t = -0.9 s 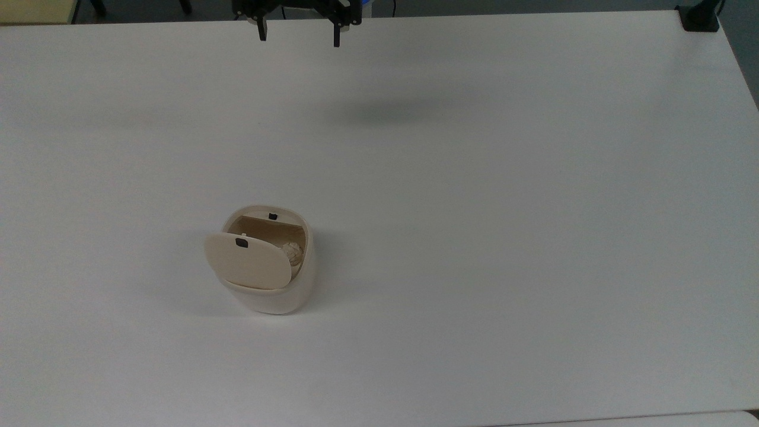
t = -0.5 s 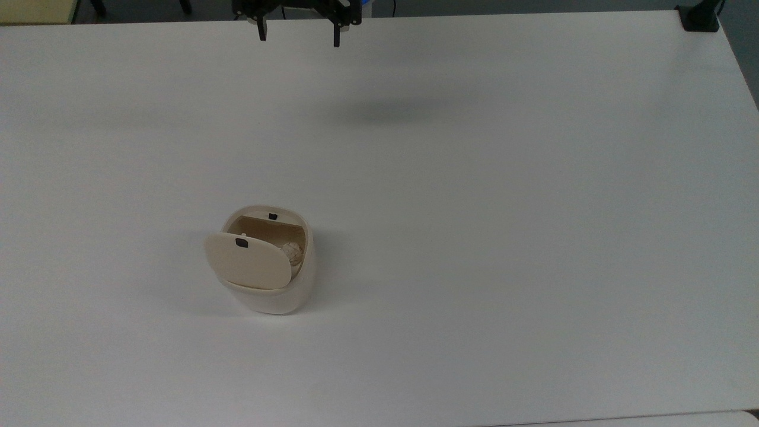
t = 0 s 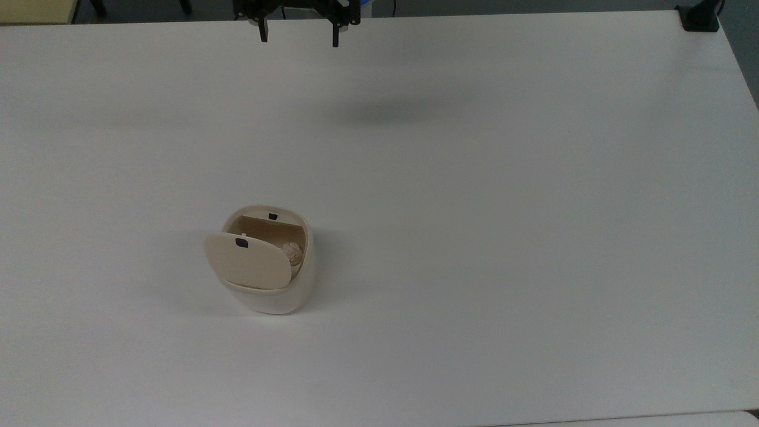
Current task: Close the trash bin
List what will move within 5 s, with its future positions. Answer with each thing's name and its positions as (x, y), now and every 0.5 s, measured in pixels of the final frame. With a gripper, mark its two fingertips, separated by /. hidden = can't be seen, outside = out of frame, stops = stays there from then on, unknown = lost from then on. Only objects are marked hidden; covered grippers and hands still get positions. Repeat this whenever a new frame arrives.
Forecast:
beige trash bin lid: (249, 260) (249, 260) (249, 260) (249, 260) (249, 260) (249, 260) (257, 250) (263, 246) stops
gripper: (269, 39)/(333, 43) (299, 47)/(305, 47) (293, 75)/(294, 75) (257, 145)/(258, 145) (220, 218)/(221, 218) (217, 251)/(218, 251) (244, 238)/(245, 238) (264, 221)/(265, 221) (270, 221)/(271, 221) (272, 213)/(272, 213) (314, 119)/(315, 119)

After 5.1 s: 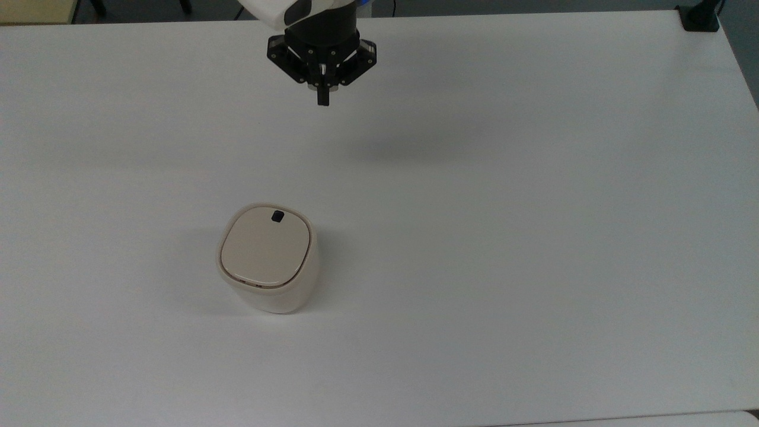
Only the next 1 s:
gripper: (324, 99)/(325, 99) (320, 51)/(333, 52) (290, 35)/(353, 39)

